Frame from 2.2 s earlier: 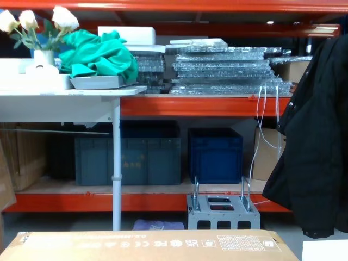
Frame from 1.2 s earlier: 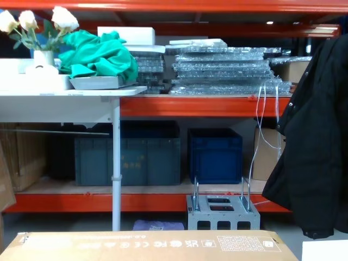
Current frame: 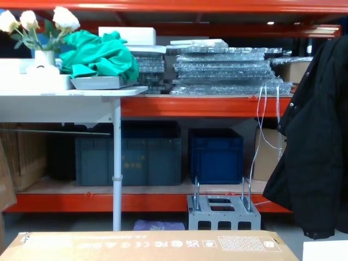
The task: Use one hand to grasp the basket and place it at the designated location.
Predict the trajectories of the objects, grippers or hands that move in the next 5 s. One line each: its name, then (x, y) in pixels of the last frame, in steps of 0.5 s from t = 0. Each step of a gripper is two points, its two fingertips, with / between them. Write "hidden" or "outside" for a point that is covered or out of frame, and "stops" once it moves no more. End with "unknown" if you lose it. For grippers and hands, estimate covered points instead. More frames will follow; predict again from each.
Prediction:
clear plastic basket with brown handle: hidden (345, 155) (333, 174) (314, 192) (289, 209) (264, 221) (240, 232) (231, 246) (228, 253) (226, 257) (226, 257)
black robot gripper: outside outside outside outside outside outside outside (280, 260)/(288, 260) (273, 260)/(281, 260) (268, 260)/(279, 260) (264, 260)/(284, 260)

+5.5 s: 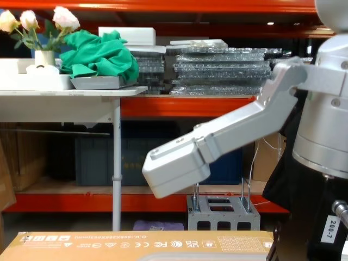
clear plastic basket with brown handle: (226, 257) (231, 257) stops
black robot gripper: (260, 260)/(288, 260) (274, 237)/(302, 260) (294, 196)/(321, 237) (309, 170)/(336, 213) (311, 170)/(339, 207) (291, 208)/(320, 230) (271, 246)/(301, 252) (264, 260)/(290, 260) (266, 260)/(285, 260) (268, 260)/(279, 260) (268, 260)/(275, 260)

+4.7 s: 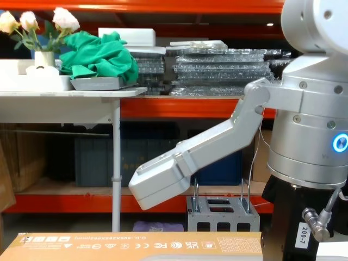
clear plastic basket with brown handle: (234, 258) (232, 256) (231, 253) (231, 250) (229, 242) (241, 226) (273, 204) (300, 176) (314, 158) hidden hidden
black robot gripper: (269, 260)/(277, 260) (267, 260)/(274, 260) (271, 260)/(278, 260) (278, 260)/(286, 260) (284, 260)/(291, 260) (295, 238)/(303, 247) (324, 186)/(331, 194) outside outside outside outside

